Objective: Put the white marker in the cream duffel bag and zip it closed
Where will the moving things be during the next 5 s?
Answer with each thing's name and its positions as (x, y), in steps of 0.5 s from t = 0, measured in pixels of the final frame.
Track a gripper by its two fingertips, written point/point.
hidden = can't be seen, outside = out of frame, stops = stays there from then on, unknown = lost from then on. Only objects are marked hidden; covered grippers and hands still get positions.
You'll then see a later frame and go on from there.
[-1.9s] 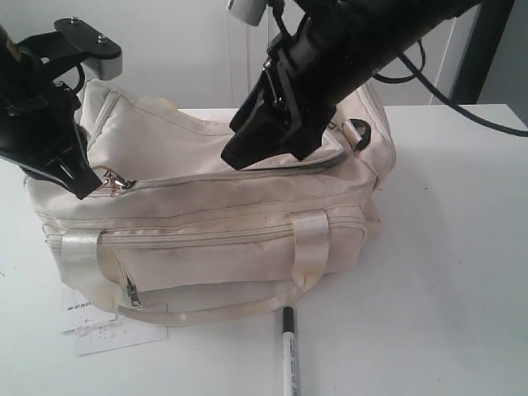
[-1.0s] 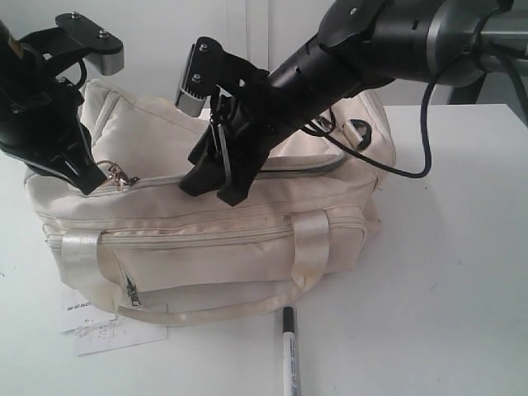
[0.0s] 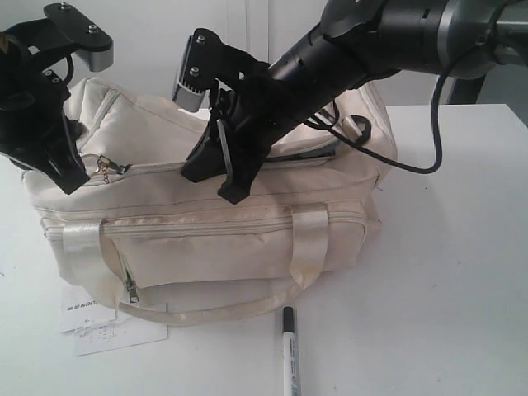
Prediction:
left gripper: (82, 173)/(79, 165) (73, 176)/(70, 168) (61, 178)/(58, 170) (51, 177)/(47, 169) (48, 177)/(44, 168) (38, 173)/(35, 165) (34, 175)/(30, 166) (36, 181)/(33, 173) (38, 175)/(35, 167) (41, 172)/(38, 163) (26, 170)/(23, 162)
right gripper: (185, 174)/(190, 167) (184, 176)/(189, 169) (183, 178)/(188, 170) (183, 178)/(188, 171) (183, 178)/(188, 170) (181, 176)/(186, 169) (185, 177)/(190, 169) (196, 182)/(200, 175) (197, 180)/(202, 172) (200, 179)/(205, 172) (211, 187)/(215, 180)

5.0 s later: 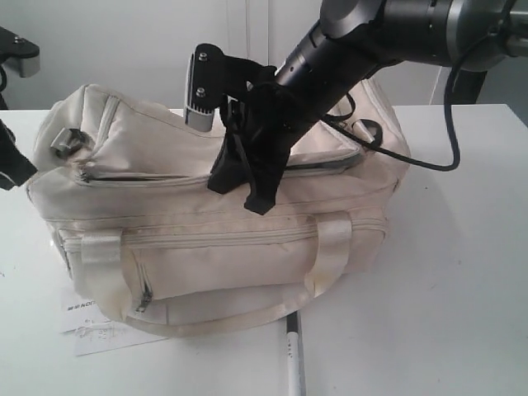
left gripper: (26, 170)/(23, 162) (8, 157)/(5, 148) (28, 167)/(24, 153) (48, 177)/(43, 157) (50, 188)/(40, 157) (13, 259)/(42, 213) (58, 235)/(77, 191) (63, 242)/(84, 204) (71, 232)/(82, 214) (76, 226)/(81, 220) (76, 224)/(81, 219)
right gripper: (211, 187)/(215, 180) (216, 186)/(220, 179) (209, 187)/(210, 179) (202, 188)/(200, 180) (186, 132)/(179, 122) (188, 132)/(181, 122) (172, 163)/(161, 155) (165, 183)/(154, 177) (171, 189)/(163, 183) (170, 176)/(162, 169) (156, 133)/(150, 126)

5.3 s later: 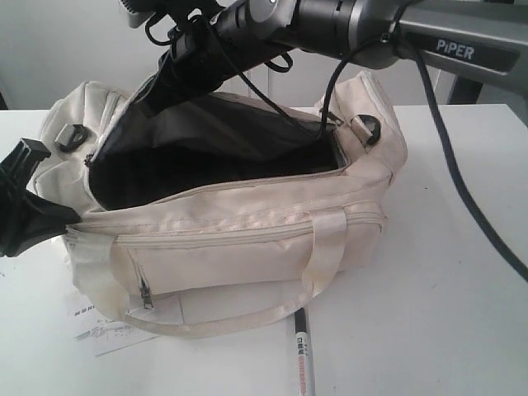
cream duffel bag: (217, 196) (217, 190) (217, 187) stops
left gripper: (77, 224)/(81, 219) (75, 222)/(79, 217) (75, 221)/(79, 217) (74, 221)/(78, 217) (65, 239)/(88, 202) (53, 221)/(74, 179) (45, 171)/(40, 157) (43, 239)/(73, 202) (137, 285)/(148, 254) (230, 331)/(224, 305) (308, 368)/(285, 347)
right gripper: (148, 107)/(142, 101) (139, 67)/(132, 60) (134, 43)/(128, 35) (133, 35)/(127, 27) (133, 34)/(127, 26) stops

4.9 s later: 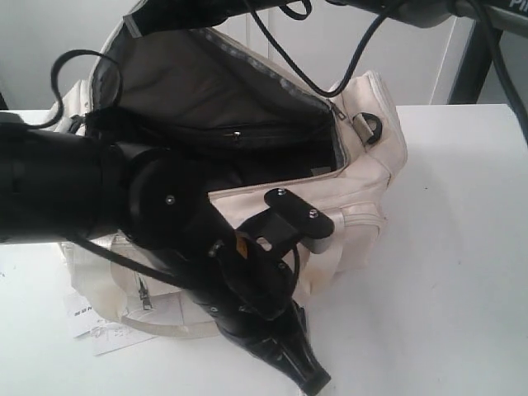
white marker with black cap: (303, 355) (303, 355) (303, 355) (303, 355) (303, 355) (303, 355) (305, 353) (286, 345) (250, 336) (194, 262) (148, 180)
left gripper: (305, 367)/(285, 346) (318, 370)/(285, 351) (318, 346)/(285, 356) (325, 361)/(285, 356) (325, 362)/(285, 358) (326, 363)/(285, 360) (313, 356)/(298, 354) (291, 346)/(281, 344) (255, 338)/(246, 334) (197, 268)/(188, 264) (148, 192)/(138, 187)

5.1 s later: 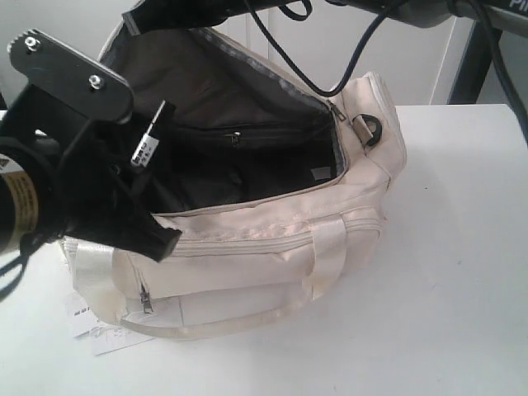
white marker with black cap: (139, 163) (111, 97) (146, 136) (182, 175) (210, 206) hidden hidden hidden hidden hidden hidden
left gripper: (139, 177)/(129, 172) (116, 111)/(106, 106) (143, 101)/(121, 91) (170, 91)/(136, 75) (183, 95)/(147, 69) (137, 147)/(131, 100) (72, 164)/(63, 135) (13, 217)/(2, 202) (15, 201)/(11, 183) (18, 130)/(11, 89) (31, 112)/(49, 92)

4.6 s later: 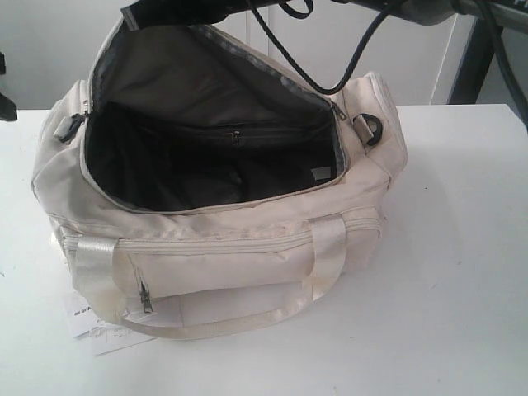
cream duffel bag: (217, 187) (217, 187) (217, 191) (218, 199) (219, 203) stops
left gripper: (15, 113)/(3, 66) (35, 112)/(61, 99) (46, 118)/(70, 102) (64, 117)/(73, 110) (72, 112)/(77, 107) (74, 111)/(79, 106) (76, 111)/(81, 106) stops
right gripper: (131, 25)/(125, 17) (129, 24)/(123, 15) (134, 43)/(128, 34) (150, 87)/(143, 78) (177, 171)/(167, 162) (105, 125)/(93, 112) (78, 154)/(68, 147) (78, 154)/(68, 146) (81, 160)/(68, 148) (80, 150)/(69, 141) (81, 147)/(71, 141)

